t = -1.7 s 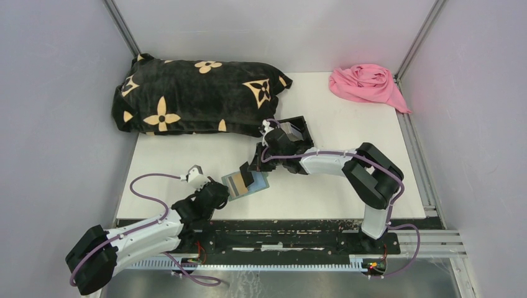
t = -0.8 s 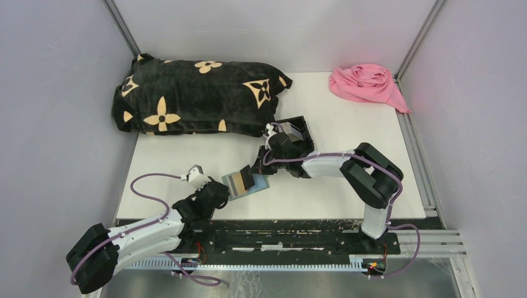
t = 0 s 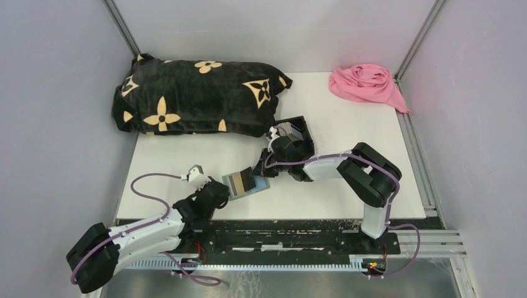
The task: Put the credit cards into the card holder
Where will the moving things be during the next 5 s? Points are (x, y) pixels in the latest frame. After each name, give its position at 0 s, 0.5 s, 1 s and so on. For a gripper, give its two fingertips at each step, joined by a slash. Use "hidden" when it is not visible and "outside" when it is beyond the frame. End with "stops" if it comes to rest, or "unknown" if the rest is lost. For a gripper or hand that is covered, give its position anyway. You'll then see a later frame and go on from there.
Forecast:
robot's right gripper: (251, 174)/(251, 174) (252, 175)/(252, 175) (253, 177)/(253, 177) (253, 178)/(253, 178) (250, 179)/(250, 179) (244, 182)/(246, 182) (244, 184)/(250, 184) (245, 186)/(251, 186) (244, 187)/(249, 186) (241, 187)/(251, 185) (244, 183)/(257, 177)

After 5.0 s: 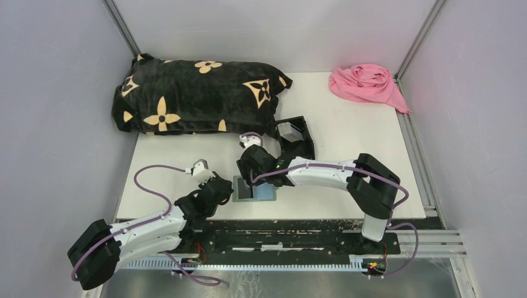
robot's left gripper: (230, 182)/(230, 182) (234, 166)/(238, 165) (245, 162)/(255, 160) (260, 155)/(270, 152) (272, 149)/(281, 148) (277, 149)/(284, 148) (276, 145)/(283, 144) (273, 146)/(281, 144) (271, 144)/(279, 142) stops
robot's right gripper: (245, 180)/(258, 174) (262, 140)/(279, 133) (284, 127)/(298, 124) (286, 127)/(299, 126) (286, 127)/(294, 128) (284, 127)/(291, 128) (284, 130)/(293, 130) (288, 129)/(300, 128) (290, 126)/(301, 124) (288, 129)/(299, 127) (287, 128)/(296, 127)

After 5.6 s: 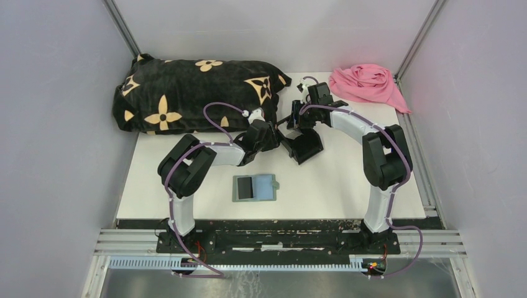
silver credit card: (291, 133) (291, 133) (293, 132) (299, 125) (304, 133) (302, 172) (289, 192) (281, 195) (279, 197) (274, 193) (260, 188)
robot's left gripper: (272, 141)/(280, 139) (273, 141)/(280, 139) (273, 141)/(280, 139) (268, 139)/(277, 137) (260, 138)/(273, 137) (266, 166)/(276, 172) (276, 182)/(282, 192) (280, 188)/(283, 195) (278, 190)/(280, 194) (277, 192)/(277, 192) (258, 182)/(258, 182)
robot's right gripper: (288, 127)/(294, 127) (289, 127)/(293, 126) (297, 126)/(297, 126) (303, 119)/(303, 119) (308, 130)/(308, 130) (308, 170)/(308, 170) (295, 186)/(295, 186) (286, 188)/(286, 188) (286, 189)/(286, 189) (284, 189)/(287, 187) (282, 178)/(291, 174)

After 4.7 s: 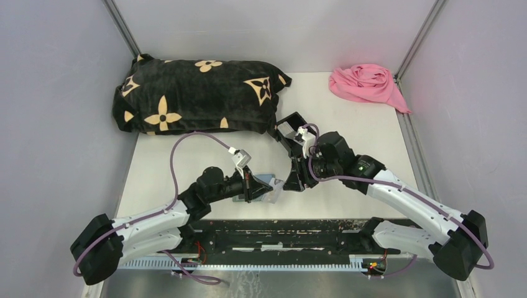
silver credit card: (272, 190) (254, 186) stops
robot's left gripper: (272, 187)/(272, 187) (253, 182)/(253, 182) stops
robot's right gripper: (283, 187)/(290, 182) (281, 176)/(291, 172) (279, 176)/(289, 173) (280, 180)/(289, 177) stops

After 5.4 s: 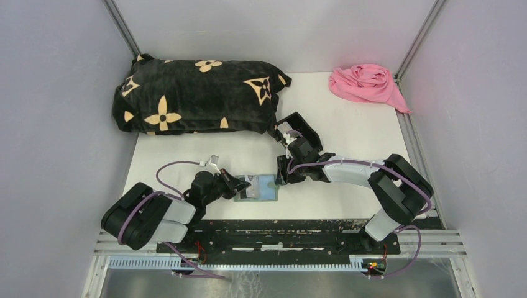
black credit card: (246, 188) (248, 188) (250, 188) (251, 190) (252, 191) (253, 194) (253, 196) (251, 196) hidden hidden (245, 196)
silver credit card: (252, 187) (254, 188) (257, 190) (258, 190) (259, 191) (259, 192) (259, 194) (257, 195) (257, 196) (254, 196) (252, 194)
robot's left gripper: (250, 184)/(250, 184) (251, 187)/(251, 187) (255, 188)/(255, 188) (257, 187)/(257, 187) (257, 186)/(257, 186) (261, 187)/(261, 187) (260, 190)/(260, 190) (253, 193)/(259, 189) (255, 195)/(260, 192) (250, 193)/(250, 193) (249, 191)/(249, 191)

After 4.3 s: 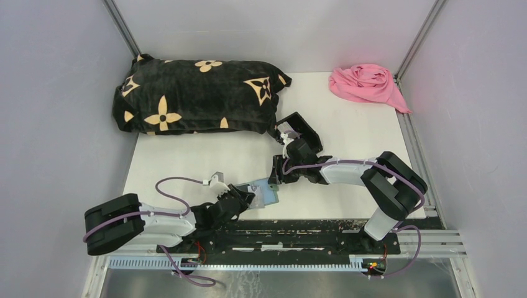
silver credit card: (255, 197) (253, 195) (252, 194) (251, 195) (252, 196) (254, 195) (256, 195) (252, 181) (252, 185) (248, 188) (246, 186)
robot's left gripper: (252, 194)/(253, 194) (248, 192)/(248, 192) (250, 191)/(250, 191) (249, 195)/(249, 195) (247, 194)/(247, 194) (251, 192)/(251, 192) (253, 191)/(253, 191) (247, 176)/(247, 176) (249, 182)/(249, 182) (245, 185)/(245, 185) (244, 181)/(244, 181)
robot's right gripper: (269, 182)/(277, 180) (268, 184)/(275, 182) (267, 184)/(275, 183) (267, 184)/(274, 183) (266, 184)/(274, 183) (266, 184)/(274, 183) (266, 185)/(273, 183) (262, 183)/(269, 182) (266, 183)/(266, 183) (267, 180)/(267, 180) (274, 170)/(274, 170)

